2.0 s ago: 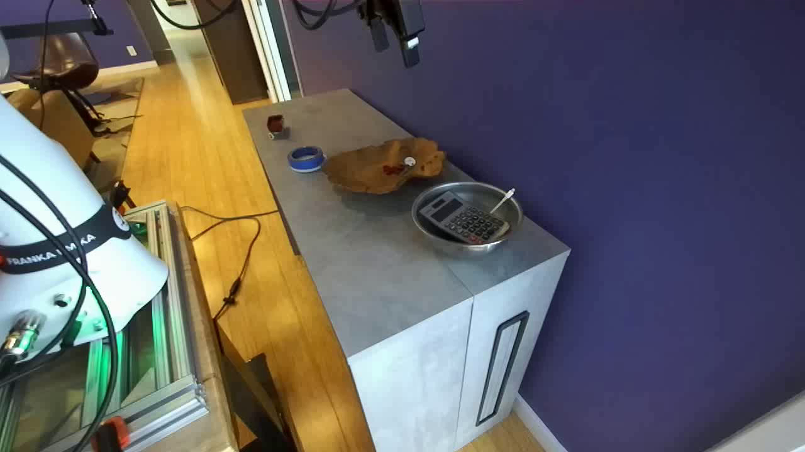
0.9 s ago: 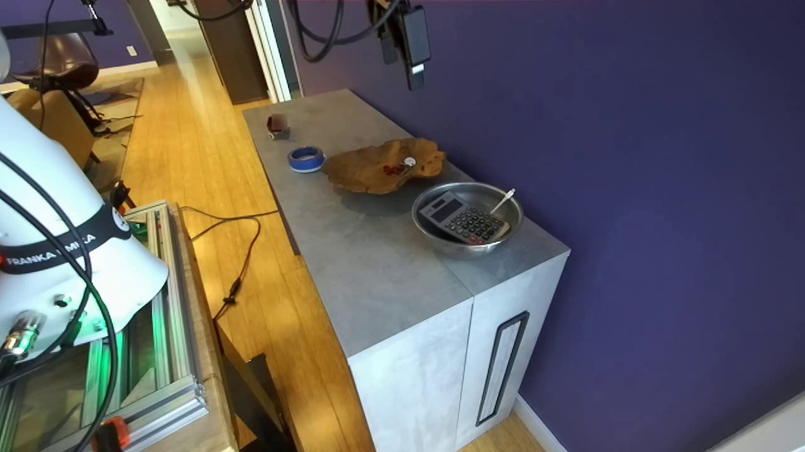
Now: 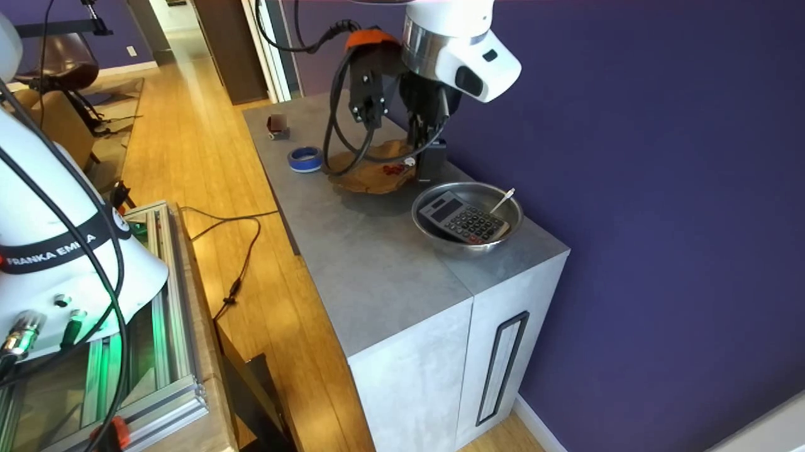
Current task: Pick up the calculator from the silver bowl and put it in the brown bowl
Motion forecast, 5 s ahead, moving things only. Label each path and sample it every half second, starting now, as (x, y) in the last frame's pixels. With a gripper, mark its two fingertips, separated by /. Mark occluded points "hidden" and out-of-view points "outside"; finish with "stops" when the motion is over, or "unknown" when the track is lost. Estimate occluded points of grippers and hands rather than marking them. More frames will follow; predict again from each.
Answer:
grey calculator: (464, 220) (464, 220) (464, 220) (465, 221) (476, 217) (492, 217) stops
silver metal bowl: (467, 218) (467, 218) (467, 218) (467, 220) (475, 217) (497, 218) stops
metal spoon: (492, 212) (492, 212) (492, 212) (492, 213) (503, 212) (522, 231) stops
gripper: (420, 187)/(414, 148) (420, 211)/(427, 171) (440, 230)/(450, 189) (433, 236)/(443, 198) (441, 229)/(450, 192) (460, 213)/(465, 191) (465, 204)/(465, 200) (480, 215)/(477, 190) (486, 196)/(472, 161) (502, 196)/(469, 173) (531, 190)/(490, 177)

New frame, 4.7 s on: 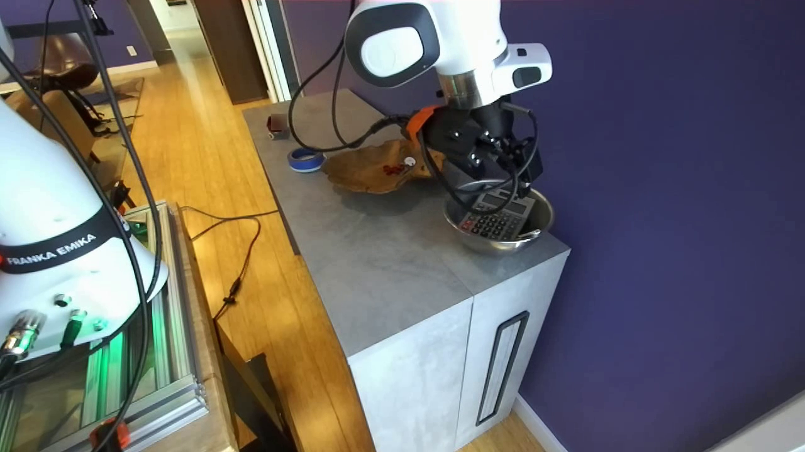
grey calculator: (497, 215) (497, 215) (497, 215) (497, 215) (498, 213) (499, 211) (499, 213) (501, 214) (494, 212) (480, 205) (477, 198)
silver metal bowl: (499, 217) (499, 217) (499, 217) (499, 217) (501, 215) (502, 214) (502, 215) (504, 215) (495, 214) (481, 209) (480, 205)
metal spoon: (517, 235) (517, 235) (517, 235) (517, 235) (518, 233) (519, 232) (519, 233) (522, 235) (512, 234) (497, 228) (497, 222)
gripper: (523, 194)/(483, 179) (521, 197)/(479, 183) (532, 206)/(487, 188) (533, 225)/(491, 202) (519, 231)/(480, 208) (528, 225)/(488, 204) (540, 220)/(499, 200) (540, 232)/(501, 209) (515, 243)/(480, 216) (489, 235)/(471, 218) (491, 218)/(483, 208)

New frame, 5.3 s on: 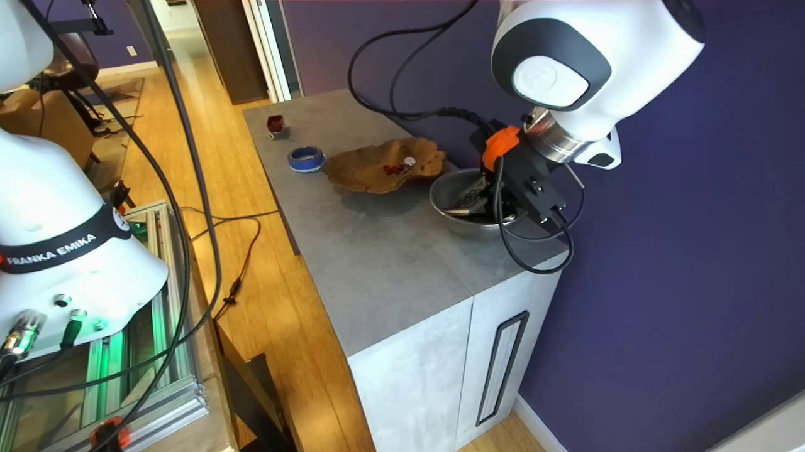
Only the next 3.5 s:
grey calculator: (479, 195) (466, 182) (434, 158) (398, 144) (380, 145) (364, 148) (369, 157) (374, 167)
gripper: (489, 206)/(483, 199) (482, 192)/(477, 185) (464, 168)/(458, 160) (387, 141)/(381, 136) (355, 138)/(348, 134) (374, 150)/(368, 145) (381, 154)/(375, 150) (382, 162)/(372, 154)

